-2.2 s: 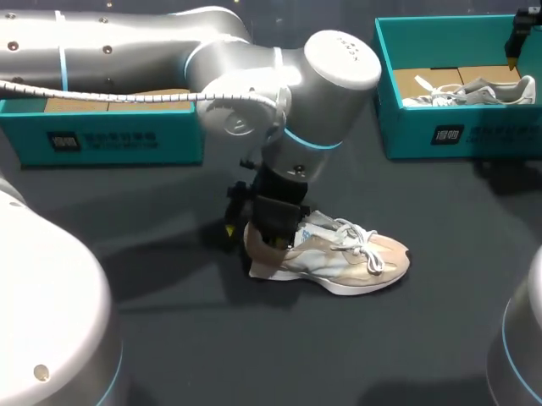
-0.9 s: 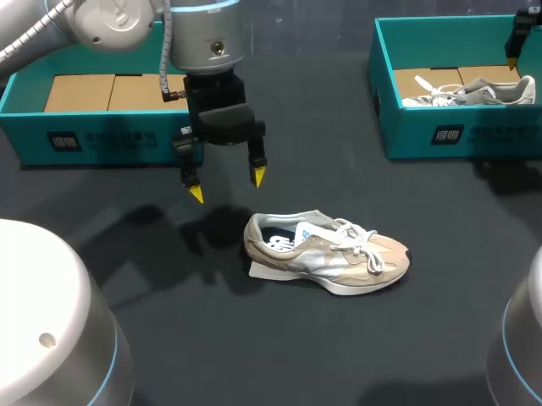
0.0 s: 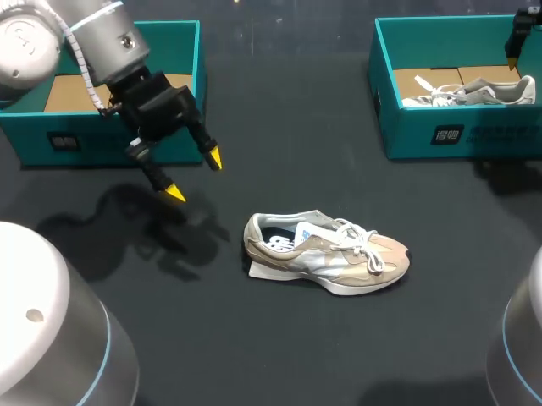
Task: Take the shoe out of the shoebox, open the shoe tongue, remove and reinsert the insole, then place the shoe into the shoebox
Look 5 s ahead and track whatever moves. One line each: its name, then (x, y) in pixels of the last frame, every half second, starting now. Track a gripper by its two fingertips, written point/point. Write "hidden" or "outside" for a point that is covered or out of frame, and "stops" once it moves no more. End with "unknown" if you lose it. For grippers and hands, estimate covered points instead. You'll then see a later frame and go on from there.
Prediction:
robot's left gripper: (214, 172)/(183, 201) (201, 180)/(179, 209) (199, 190)/(178, 217) (187, 200)/(172, 226) (185, 206)/(169, 232) (186, 205)/(172, 233) (184, 216)/(169, 249) (191, 220)/(179, 253) (194, 220)/(182, 254) (209, 220)/(201, 256) (217, 220)/(209, 256)

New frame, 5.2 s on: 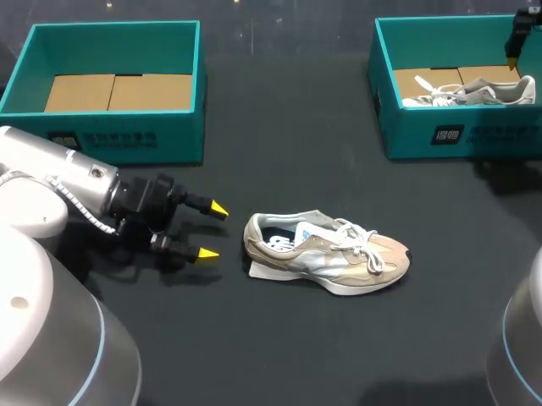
robot's left gripper: (224, 221)/(216, 257) (234, 219)/(227, 254) (240, 222)/(234, 257) (248, 226)/(244, 262) (256, 228)/(253, 264) (267, 231)/(263, 266) (273, 232)/(269, 267) (276, 235)/(272, 268) stops

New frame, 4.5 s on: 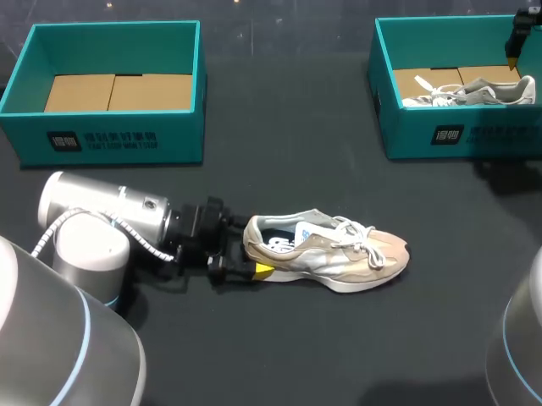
robot's right gripper: (511, 69)/outside (511, 69)/outside (511, 69)/outside (495, 72)/outside (451, 95)/(503, 98) (451, 94)/(502, 98) (376, 142)/(428, 147) (368, 149)/(421, 154) (309, 193)/(363, 196) (283, 195)/(337, 196) (269, 216)/(320, 216)

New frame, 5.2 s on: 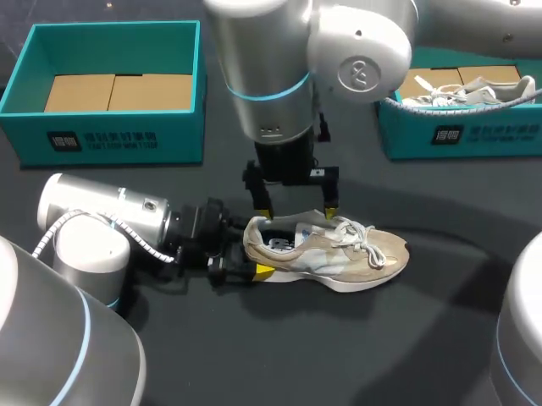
robot's right gripper: (273, 219)/(323, 218) (280, 227)/(329, 224) (284, 234)/(331, 229) (291, 245)/(334, 238) (309, 242)/(337, 238) (315, 238)/(340, 235) (315, 237)/(331, 236) (336, 225)/(338, 224) (347, 221)/(348, 221) (368, 222)/(370, 221) (380, 224)/(386, 222)

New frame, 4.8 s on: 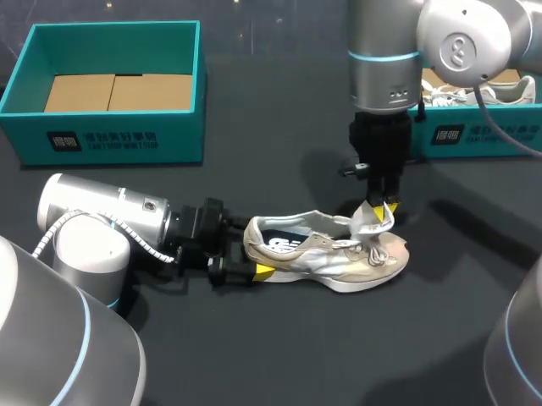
robot's right gripper: (380, 222)/(382, 221) (378, 230)/(396, 227) (387, 236)/(420, 231) (373, 211)/(411, 198) (338, 209)/(366, 184) (309, 216)/(327, 182) (308, 228)/(320, 185) (290, 223)/(291, 195) (278, 224)/(278, 223) (280, 226)/(280, 226) (286, 240)/(286, 240)

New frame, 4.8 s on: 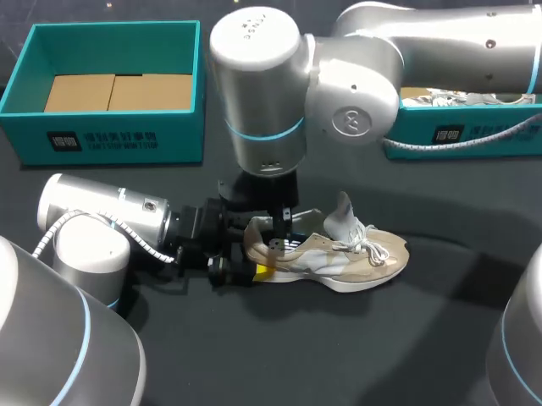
black insole with white logo: (325, 254) (325, 254) (325, 254) (325, 254) (325, 254) (325, 254) (325, 254) (326, 250) (324, 244) (314, 239) (300, 235)
robot's right gripper: (282, 237)/(282, 237) (290, 240)/(290, 240) (306, 246)/(306, 245) (315, 248)/(316, 236) (319, 254)/(319, 237) (316, 262)/(316, 250) (312, 256)/(312, 254) (321, 251)/(321, 249) (325, 239)/(325, 237) (311, 231)/(310, 229) (293, 226)/(293, 225)

